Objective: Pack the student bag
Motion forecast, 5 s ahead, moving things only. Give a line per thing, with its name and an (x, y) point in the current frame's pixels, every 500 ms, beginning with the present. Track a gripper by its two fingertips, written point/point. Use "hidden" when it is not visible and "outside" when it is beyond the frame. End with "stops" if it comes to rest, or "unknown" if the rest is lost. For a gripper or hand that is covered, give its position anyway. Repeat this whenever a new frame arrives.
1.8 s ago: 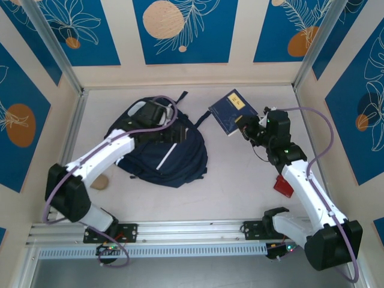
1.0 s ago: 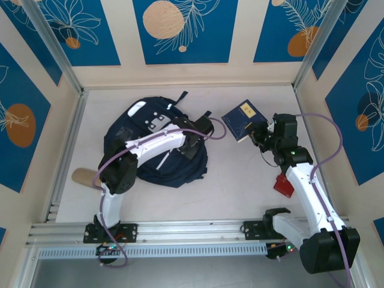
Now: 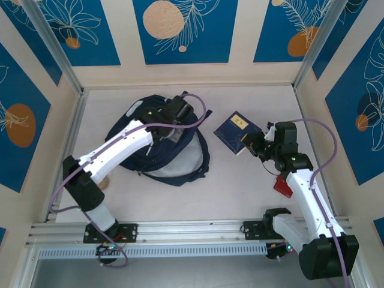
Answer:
navy blue backpack: (160, 140) (166, 139) (169, 138) (168, 138) (167, 138) (171, 135) (175, 131) stops
blue book with yellow label: (238, 133) (211, 138) (188, 136) hidden hidden hidden hidden hidden hidden hidden hidden
left gripper: (176, 139)/(174, 140) (180, 129)/(178, 130) (180, 125)/(179, 127) (175, 126)/(174, 127) (174, 126)/(172, 127) (186, 122)/(184, 123) (206, 113)/(204, 117) (179, 117)/(179, 126) (155, 127)/(156, 138) (155, 136)/(154, 147) (155, 141)/(153, 151)
right gripper: (241, 140)/(242, 143) (217, 141)/(218, 144) (193, 140)/(194, 143) (176, 138)/(178, 141) (181, 138)/(187, 146) (200, 142)/(205, 150) (214, 151)/(214, 158) (187, 161)/(188, 169) (168, 167)/(172, 174) stops

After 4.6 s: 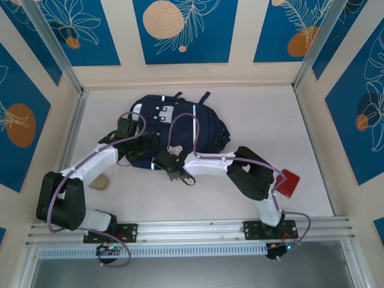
left gripper: (155, 137)/(154, 149) (155, 142)/(152, 151) (155, 145)/(153, 151) (154, 147)/(153, 151) (154, 148)/(153, 151) (152, 144)/(151, 149) (151, 141)/(149, 152) (157, 151)/(149, 163) (164, 157)/(154, 170) (160, 158)/(155, 165) (159, 159)/(156, 162)
right gripper: (167, 168)/(172, 174) (168, 170)/(170, 172) (176, 168)/(177, 170) (184, 166)/(185, 168) (190, 164)/(192, 166) (194, 163)/(196, 167) (193, 162)/(195, 169) (187, 163)/(190, 169) (186, 164)/(190, 170) (184, 163)/(188, 169) (184, 163)/(188, 168)

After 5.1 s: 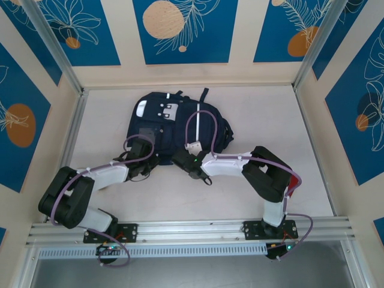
navy blue backpack: (177, 128) (177, 128) (177, 128) (173, 128) (162, 126) (157, 126) (157, 127) (157, 128) (169, 128) (184, 132) (187, 133)
left gripper: (158, 160)/(157, 162) (158, 160)/(157, 162) (158, 159)/(157, 162) (156, 157)/(153, 161) (154, 152)/(149, 160) (156, 153)/(151, 161) (155, 157)/(153, 160) (155, 158)/(153, 161) (154, 155)/(152, 158) (154, 145)/(152, 149) (158, 152)/(146, 167)
right gripper: (184, 163)/(188, 168) (186, 164)/(187, 166) (193, 163)/(195, 166) (192, 163)/(194, 166) (172, 162)/(174, 167) (163, 162)/(166, 169) (170, 164)/(173, 170) (189, 163)/(191, 167) (186, 169)/(188, 175) (171, 169)/(173, 174) (164, 166)/(166, 171)

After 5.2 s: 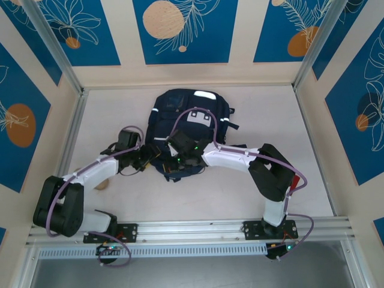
left gripper: (160, 152)/(148, 167) (158, 156)/(152, 163) (157, 157)/(155, 160) (159, 154)/(151, 164) (160, 152)/(149, 166) (157, 156)/(153, 161) (155, 157)/(153, 160) (152, 156)/(150, 159) (157, 151)/(155, 156) (164, 144)/(163, 153) (173, 141)/(171, 151)
right gripper: (164, 166)/(166, 171) (174, 168)/(175, 172) (193, 167)/(194, 171) (177, 165)/(179, 171) (164, 164)/(167, 171) (173, 168)/(174, 172) (188, 165)/(190, 168) (200, 156)/(200, 159) (206, 149)/(206, 153) (211, 143)/(211, 148) (217, 138)/(216, 145)

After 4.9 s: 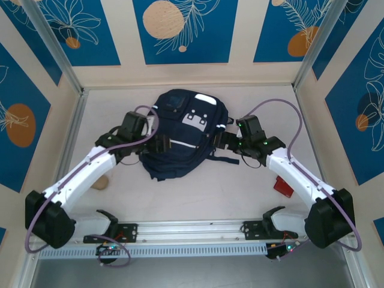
left gripper: (170, 139)/(169, 150) (187, 149)/(182, 157) (196, 155)/(189, 160) (192, 156)/(187, 160) (187, 157)/(184, 159) stops
right gripper: (215, 138)/(214, 145) (224, 138)/(224, 145) (227, 137)/(227, 144) (222, 134)/(222, 141) (216, 131)/(218, 137) (207, 128)/(210, 135) (203, 129)/(205, 134) (203, 132)/(205, 135) (207, 137)/(208, 140) (210, 142)/(212, 145) (213, 139)/(214, 143)

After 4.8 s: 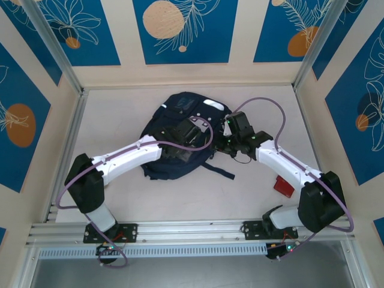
left gripper: (188, 158)/(185, 159) (188, 158)/(185, 159) (188, 158)/(185, 159) (188, 158)/(185, 159) (187, 157)/(185, 158) (187, 157)/(185, 158) (187, 157)/(185, 158) (187, 157)/(185, 158) (187, 157)/(185, 158) (187, 157)/(184, 158) (192, 148)/(188, 154)
right gripper: (212, 145)/(214, 148) (214, 130)/(215, 136) (214, 122)/(216, 130) (211, 127)/(215, 135) (208, 134)/(212, 141) (206, 140)/(209, 146) (204, 144)/(208, 150) (204, 145)/(208, 150) (204, 146)/(207, 151) (203, 148)/(206, 152) (205, 149)/(208, 155)

